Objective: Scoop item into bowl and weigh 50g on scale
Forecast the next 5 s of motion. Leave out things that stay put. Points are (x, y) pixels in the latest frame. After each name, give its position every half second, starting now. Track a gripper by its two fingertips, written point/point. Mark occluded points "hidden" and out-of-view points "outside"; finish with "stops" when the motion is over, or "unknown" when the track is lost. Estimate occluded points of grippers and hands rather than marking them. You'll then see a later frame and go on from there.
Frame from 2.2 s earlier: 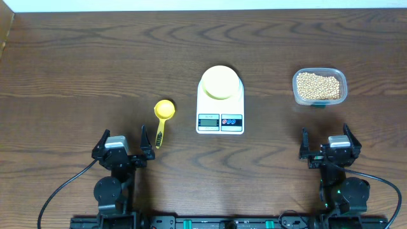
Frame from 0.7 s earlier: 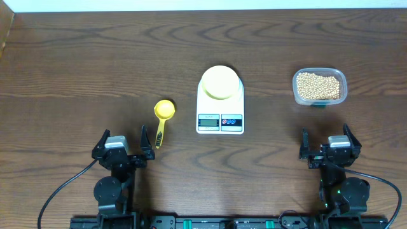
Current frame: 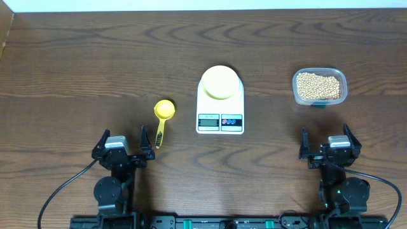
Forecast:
yellow measuring scoop: (163, 118) (163, 118) (163, 118) (163, 118) (163, 118) (163, 118) (163, 118) (164, 118) (165, 118) (167, 117) (175, 107)
robot's left gripper: (110, 130)/(144, 128) (123, 128)/(155, 129) (136, 119)/(169, 139) (134, 117)/(165, 117) (141, 126)/(167, 120) (152, 132)/(173, 131) (154, 128)/(172, 129) (158, 128)/(170, 129) (163, 128)/(167, 128) (170, 127)/(171, 127) (173, 109)/(173, 109)

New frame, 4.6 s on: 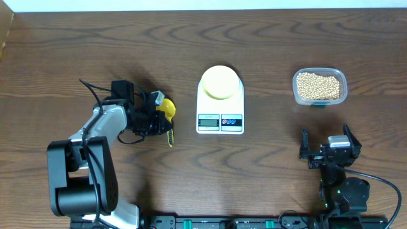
yellow measuring scoop: (168, 117) (176, 105) (154, 115) (123, 132) (121, 132) (121, 132) (122, 129) (124, 124) (138, 111) (171, 101) (189, 95)
robot's left gripper: (170, 126)/(171, 126) (172, 107)/(173, 107) (169, 92)/(169, 92) (117, 123)/(137, 108) (128, 141)/(138, 119) (124, 139)/(132, 120) (124, 135)/(128, 127) (126, 127)/(128, 123) (139, 116)/(141, 112) (173, 110)/(175, 106) (196, 106)/(197, 104)
robot's right gripper: (304, 129)/(342, 125) (304, 129)/(342, 125) (304, 129)/(342, 125) (304, 129)/(342, 125) (304, 129)/(342, 125) (304, 129)/(342, 125) (304, 129)/(342, 125) (304, 129)/(342, 125) (304, 129)/(342, 125) (284, 135)/(317, 120) (285, 137)/(315, 111)

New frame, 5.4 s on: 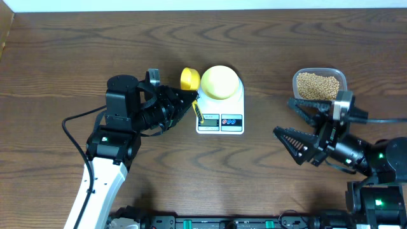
yellow measuring scoop: (193, 89) (182, 84) (187, 83) (190, 83) (191, 84) (192, 84) (193, 85) (195, 85) (197, 84) (214, 71) (261, 60)
robot's left gripper: (195, 96)/(196, 94) (187, 90)/(188, 88) (196, 89)/(197, 87) (195, 88)/(196, 86) (197, 89)/(198, 87) (198, 90)/(198, 87) (199, 90)/(200, 88) (201, 92)/(201, 89) (201, 93)/(202, 88) (198, 102)/(205, 78) (191, 106)/(207, 89)
robot's right gripper: (275, 128)/(287, 102) (232, 119)/(249, 111) (207, 102)/(226, 98) (196, 103)/(211, 99) (197, 101)/(209, 98) (198, 99)/(207, 97) (199, 99)/(207, 98) (200, 99)/(205, 99) (203, 98)/(203, 98) (218, 83)/(218, 83) (269, 69)/(269, 69)

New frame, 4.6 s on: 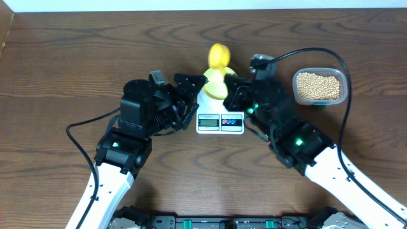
yellow measuring scoop: (222, 66) (270, 59) (257, 85) (279, 61) (288, 52) (289, 51) stops
robot's left gripper: (197, 102)/(206, 78) (189, 110)/(206, 94) (189, 117)/(201, 106) (190, 113)/(191, 112) (198, 113)/(199, 113) (221, 112)/(222, 112) (226, 119)/(227, 120) (227, 121)/(228, 121) (227, 116)/(228, 116) (226, 119)/(227, 120) (224, 120)/(225, 121)
robot's right gripper: (228, 76)/(228, 76) (276, 73)/(276, 73) (266, 94)/(266, 94) (281, 79)/(281, 79) (302, 64)/(302, 64) stops

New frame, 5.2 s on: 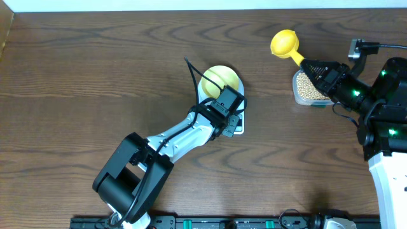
yellow measuring scoop: (291, 51) (291, 51) (291, 52) (291, 53) (290, 55) (290, 55) (290, 56) (293, 52) (305, 32) (295, 21) (299, 28)
robot's left gripper: (224, 120)/(225, 121) (224, 121)/(225, 121) (223, 121)/(224, 121) (224, 121)/(224, 121) (222, 123)/(223, 123) (222, 123)/(223, 123) (222, 125)/(222, 125) (216, 110)/(222, 112) (191, 118)/(215, 132) (192, 116)/(219, 129) (131, 108)/(165, 103)
robot's right gripper: (302, 63)/(302, 63) (302, 64)/(302, 64) (302, 64)/(302, 64) (302, 64)/(302, 64) (301, 66)/(301, 66) (301, 67)/(301, 67) (301, 67)/(301, 67) (303, 62)/(303, 62) (315, 49)/(315, 49) (307, 36)/(307, 36) (292, 40)/(292, 40)

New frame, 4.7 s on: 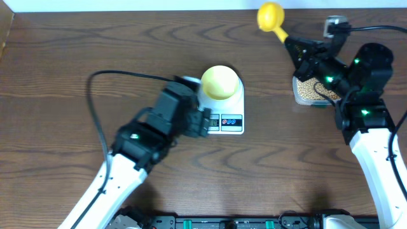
yellow measuring scoop: (277, 26) (310, 28) (336, 26) (344, 16) (327, 13) (309, 11) (309, 16) (310, 22) (312, 28) (322, 48) (332, 70)
robot's left gripper: (181, 104)/(210, 113) (130, 114)/(165, 110) (131, 114)/(165, 110) (131, 114)/(165, 110) (130, 114)/(165, 110) (131, 112)/(165, 107) (168, 112)/(197, 125) (169, 101)/(198, 115) (166, 98)/(196, 110) (171, 97)/(200, 110) (171, 97)/(201, 110)
robot's right gripper: (286, 41)/(286, 41) (307, 39)/(307, 39) (341, 43)/(341, 43) (360, 15)/(360, 15) outside (318, 23)/(318, 23) (310, 34)/(310, 34) (309, 37)/(309, 37) (317, 41)/(317, 41) (322, 45)/(322, 45) (337, 61)/(337, 61)

